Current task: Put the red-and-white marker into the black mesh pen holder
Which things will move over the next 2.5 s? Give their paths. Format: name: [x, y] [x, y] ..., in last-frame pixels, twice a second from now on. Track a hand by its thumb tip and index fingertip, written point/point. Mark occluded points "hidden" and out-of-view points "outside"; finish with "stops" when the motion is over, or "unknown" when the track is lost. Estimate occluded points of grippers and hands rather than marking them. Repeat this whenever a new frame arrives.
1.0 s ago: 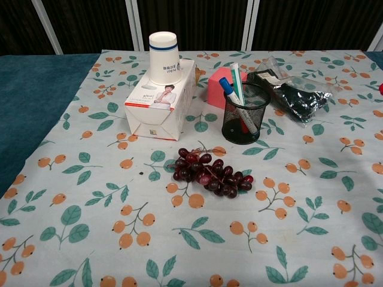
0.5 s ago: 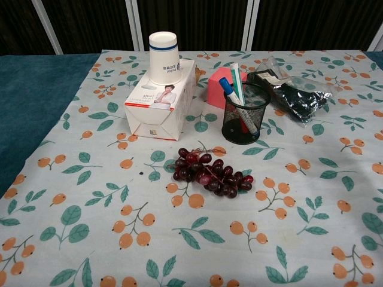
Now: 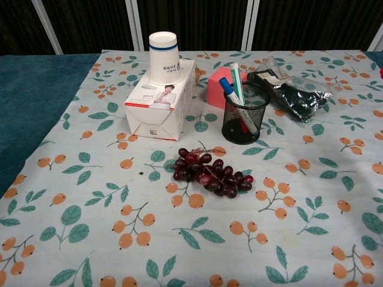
red-and-white marker: hidden [338, 74] [259, 55] [237, 42] [248, 64] [242, 94]
black and silver five-fingered robot hand: outside [337, 83]/[340, 59] [257, 61]/[263, 46] [234, 46]/[241, 34] [244, 67]/[250, 56] [243, 81]/[252, 60]

